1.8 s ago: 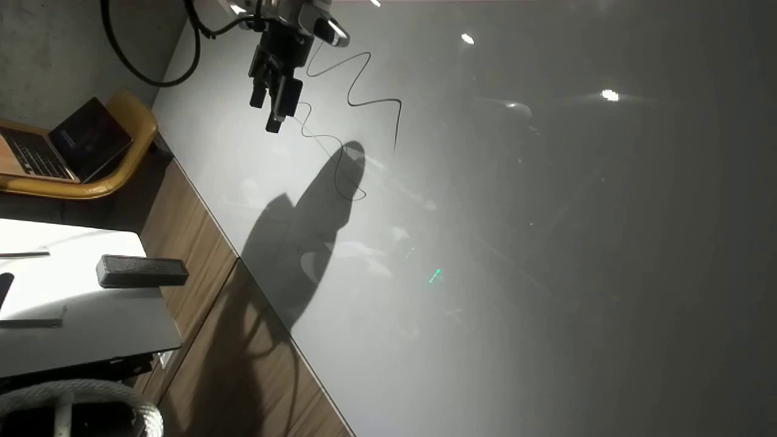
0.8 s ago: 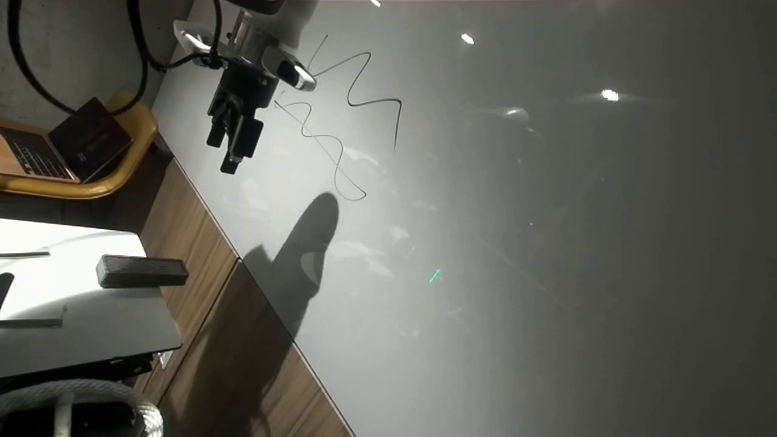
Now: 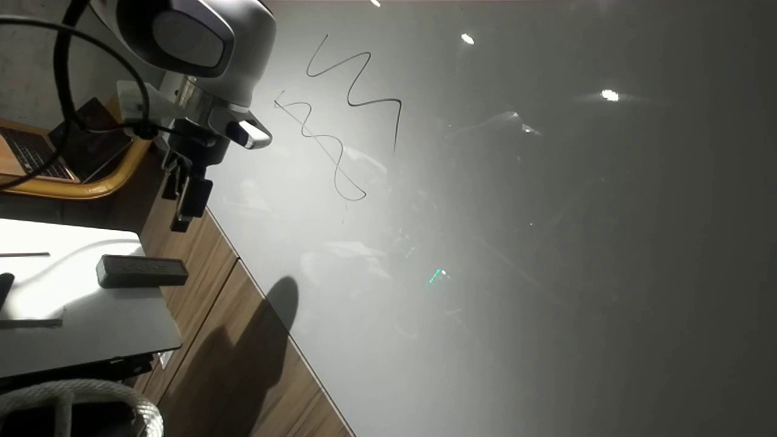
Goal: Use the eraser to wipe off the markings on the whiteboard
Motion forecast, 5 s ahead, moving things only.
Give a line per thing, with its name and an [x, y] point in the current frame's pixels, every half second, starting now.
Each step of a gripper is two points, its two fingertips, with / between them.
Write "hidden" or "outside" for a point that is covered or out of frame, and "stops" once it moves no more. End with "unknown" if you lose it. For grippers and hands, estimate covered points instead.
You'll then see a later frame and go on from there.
dark rectangular whiteboard eraser: [142, 271] [142, 271] [142, 271] [142, 271] [142, 271] [142, 271] [142, 271] [146, 269] [173, 251] [220, 186] [259, 118]
gripper: [178, 230]/[168, 200] [161, 254]/[153, 223] [146, 257]/[136, 226] [135, 273]/[126, 242] [133, 280]/[126, 249] [132, 283]/[125, 252] [126, 284]/[119, 257] [123, 279]/[118, 262] [157, 261]/[149, 246] [211, 197]/[200, 186] [249, 121]/[235, 114]

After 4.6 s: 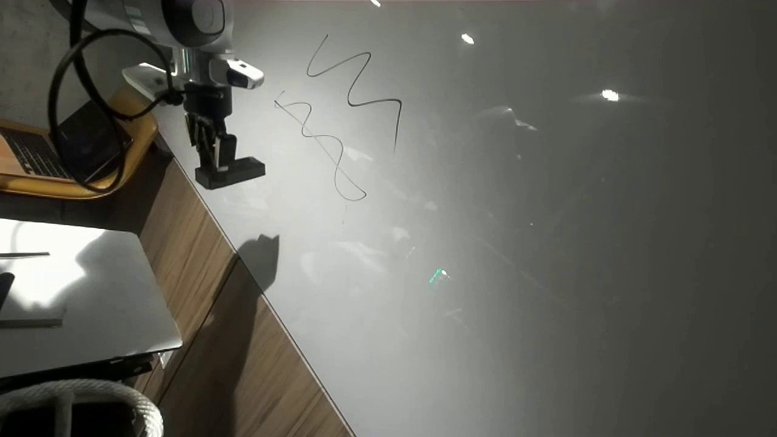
dark rectangular whiteboard eraser: [229, 172] [266, 105] [303, 38] [310, 38] [316, 38] [311, 57] [319, 79] [351, 81] [406, 76] [414, 75] [374, 69]
gripper: [221, 181]/[208, 171] [256, 108]/[242, 101] [302, 49]/[287, 45] [328, 45]/[312, 42] [322, 53]/[307, 50] [314, 74]/[300, 71] [322, 97]/[307, 94] [354, 100]/[339, 98] [407, 98]/[392, 97] [418, 98]/[402, 98] [381, 90]/[366, 91]

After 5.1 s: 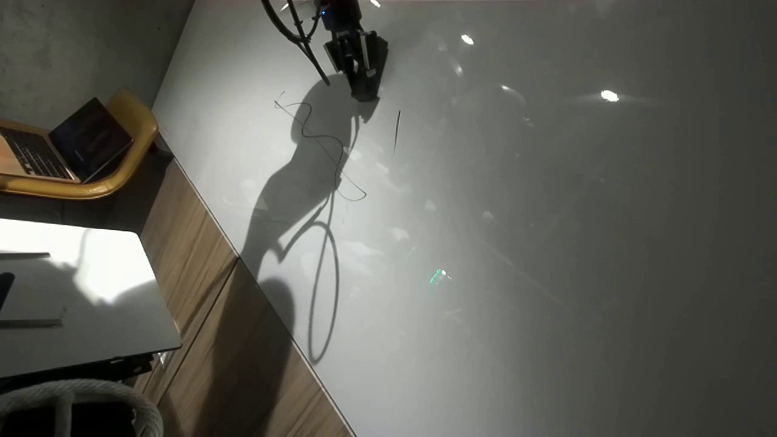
dark rectangular whiteboard eraser: [369, 68] [330, 62] [327, 68] [348, 88] [398, 121] [426, 155] [394, 180] [368, 190] [353, 176] [326, 148] [299, 120]
gripper: [374, 88]/[359, 89] [333, 82]/[319, 81] [332, 87]/[318, 86] [350, 108]/[336, 106] [397, 143]/[382, 140] [441, 187]/[424, 179] [382, 202]/[368, 192] [366, 215]/[353, 205] [359, 208]/[345, 198] [321, 171]/[307, 163] [297, 137]/[284, 131]

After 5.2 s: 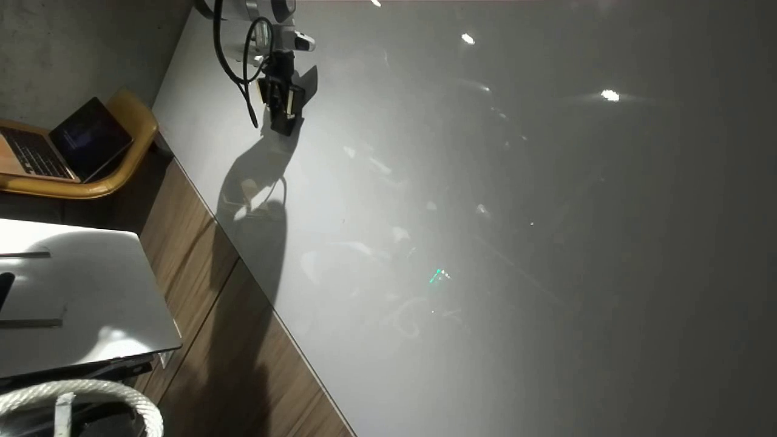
dark rectangular whiteboard eraser: [288, 109] [272, 96] [268, 94] [285, 101] [326, 116] [311, 137] [254, 152] [193, 188] [153, 214] [141, 228] [138, 239]
gripper: [289, 128]/[277, 123] [271, 111]/[259, 107] [268, 110]/[256, 105] [285, 117]/[273, 113] [326, 131]/[313, 128] [321, 165]/[308, 159] [243, 171]/[229, 162] [173, 212]/[162, 196] [121, 238]/[113, 218] [112, 241]/[105, 220] [115, 257]/[107, 237]

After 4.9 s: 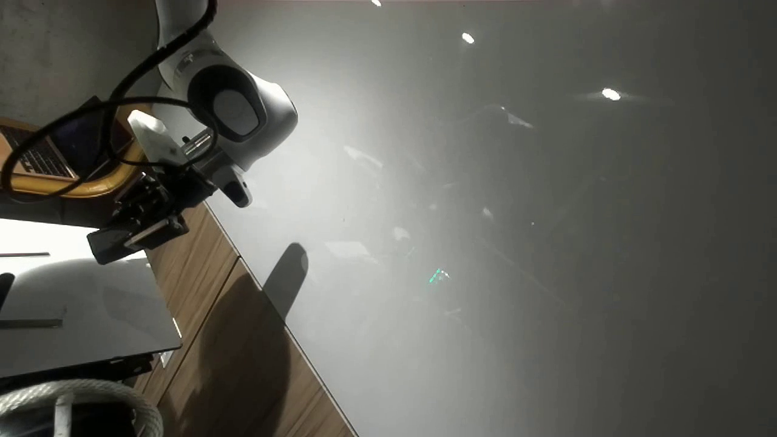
dark rectangular whiteboard eraser: [137, 237] [141, 252] [138, 262] [143, 269] [147, 276] stops
gripper: [114, 255]/[106, 234] [118, 272]/[109, 252] [115, 280]/[106, 260] [118, 284]/[107, 258] [124, 286]/[109, 251] [155, 281]/[133, 251] [175, 276]/[150, 249] [172, 272]/[149, 246] [168, 283]/[146, 258] [160, 288]/[139, 263] [159, 292]/[139, 266]

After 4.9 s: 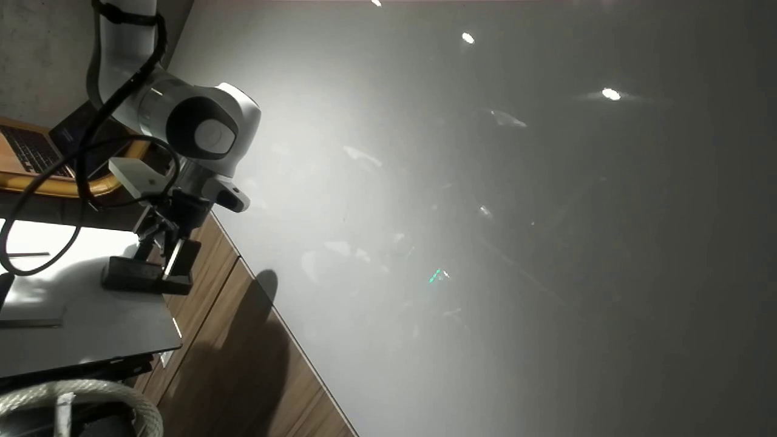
gripper: [159, 290]/[139, 265] [160, 297]/[141, 271] [155, 299]/[136, 272] [146, 296]/[126, 270] [159, 283]/[140, 257] [182, 244]/[164, 217] [193, 228]/[175, 202] stops

